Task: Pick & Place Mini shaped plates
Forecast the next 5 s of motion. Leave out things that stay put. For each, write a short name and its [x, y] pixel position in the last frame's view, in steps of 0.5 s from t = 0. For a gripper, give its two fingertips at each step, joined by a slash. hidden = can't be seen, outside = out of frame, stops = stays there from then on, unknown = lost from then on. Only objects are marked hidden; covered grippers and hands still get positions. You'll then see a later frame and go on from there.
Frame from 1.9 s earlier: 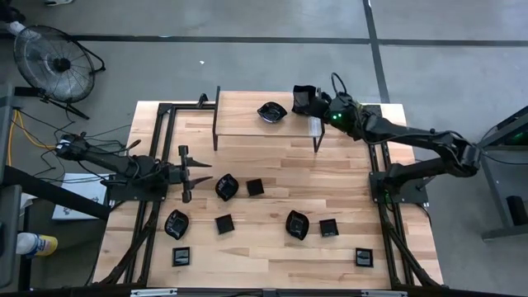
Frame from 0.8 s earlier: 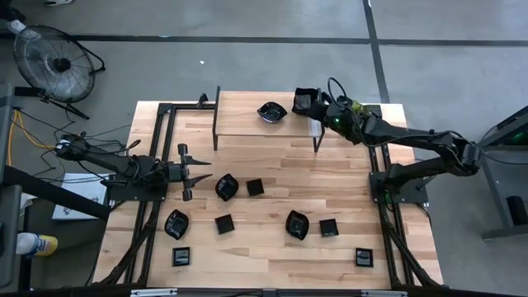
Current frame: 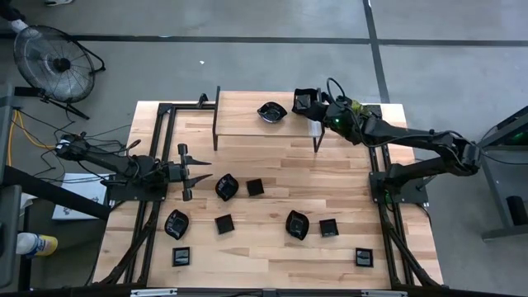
robot's left gripper: [211, 165]/[212, 174] [211, 165]/[212, 174] [212, 166]/[213, 176] [212, 167]/[213, 176] [213, 167]/[214, 176] [216, 172]/[218, 180] [222, 183]/[221, 191] [222, 189]/[218, 196] [221, 186]/[217, 192] [220, 190]/[219, 192] [224, 191]/[224, 191]
robot's right gripper: [315, 108]/[315, 108] [311, 105]/[315, 107] [312, 104]/[317, 104] [315, 128]/[320, 125] [312, 157]/[317, 151] [310, 169]/[316, 163] stops

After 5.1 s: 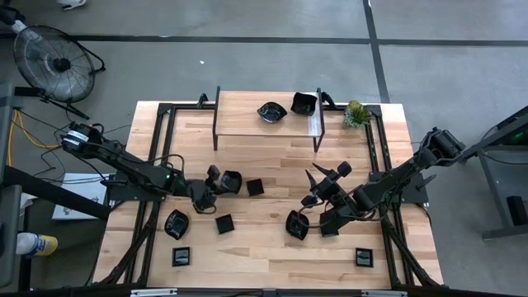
black leaf-shaped mini plate: [231, 182] [243, 174] [248, 154] [251, 130] [259, 116] [268, 108] [272, 104] [273, 106] [273, 108] stops
robot's left gripper: [226, 191]/[226, 191] [238, 189]/[238, 189] [246, 166]/[246, 166] [249, 138]/[249, 138] [259, 127]/[259, 127] [266, 118]/[266, 118] [269, 115]/[269, 115] [271, 114]/[271, 114] [272, 117]/[272, 117] stops
robot's right gripper: [306, 169]/[312, 163] [306, 169]/[312, 163] [306, 169]/[312, 163] [308, 167]/[314, 162] [317, 166]/[322, 160] [329, 168]/[333, 162] [328, 176]/[330, 169] stops

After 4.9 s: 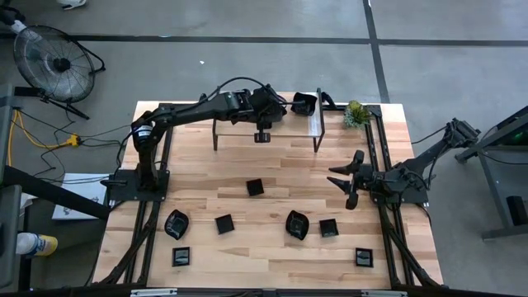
robot's left gripper: [272, 115]/[272, 119] [266, 115]/[265, 120] [245, 132]/[244, 137] [229, 161]/[228, 166] [209, 198]/[210, 202] [196, 218]/[198, 222] [186, 229]/[189, 233] [187, 229]/[191, 233] [186, 227]/[189, 231] stops

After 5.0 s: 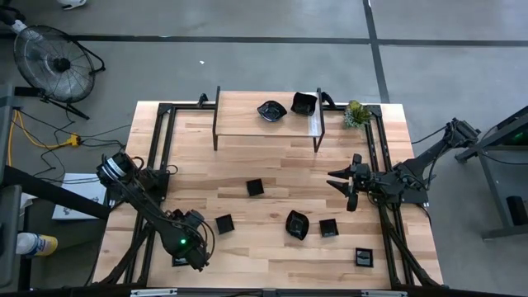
black leaf-shaped mini plate: [177, 224] [177, 224] [177, 224] [180, 221] [196, 214] [213, 209] [228, 196] [254, 170] [265, 147] [269, 127] [271, 112]
robot's left gripper: [182, 229]/[186, 232] [182, 229]/[185, 232] [182, 230]/[184, 231] [184, 231]/[184, 231] [196, 226]/[196, 227] [214, 222]/[214, 222] [225, 207]/[225, 207] [247, 180]/[247, 180] [255, 155]/[255, 155] [258, 139]/[258, 139] [259, 120]/[259, 120]

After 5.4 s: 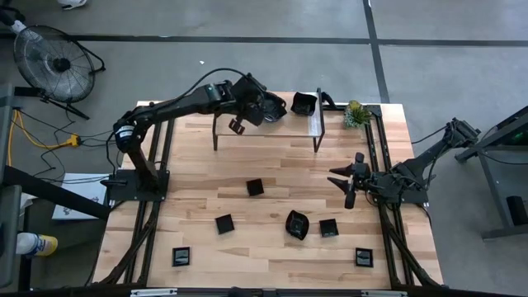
robot's left gripper: [260, 111]/[260, 111] [264, 113]/[264, 113] [266, 115]/[266, 115] [267, 115]/[267, 115] [266, 117]/[266, 117] [265, 117]/[265, 117] [265, 116]/[265, 117] [266, 114]/[266, 116] [251, 126]/[250, 128] [256, 178]/[255, 180] [266, 210]/[265, 212]

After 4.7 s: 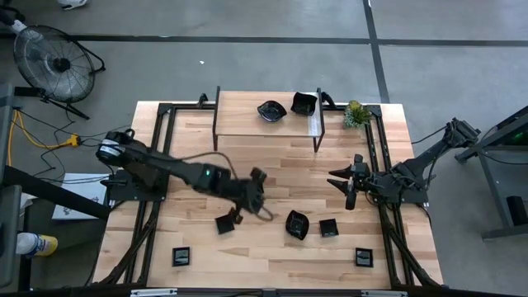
black leaf-shaped mini plate: [297, 224] [297, 224] [297, 224] [297, 224] [297, 224] [297, 224] [297, 224] [297, 224] [298, 221] [299, 213] [298, 185]
robot's left gripper: [265, 197]/[264, 199] [270, 212]/[269, 213] [277, 220]/[275, 221] [289, 223]/[284, 223] [287, 224]/[281, 223] [290, 224]/[284, 223] [291, 224]/[285, 223] [291, 226]/[286, 225] [288, 225]/[288, 225] [290, 214]/[289, 214] [290, 192]/[290, 192]
robot's right gripper: [327, 179]/[328, 173] [327, 179]/[328, 173] [327, 179]/[328, 173] [326, 181]/[328, 174] [326, 182]/[327, 175] [326, 183]/[327, 176] [327, 200]/[326, 193] stops

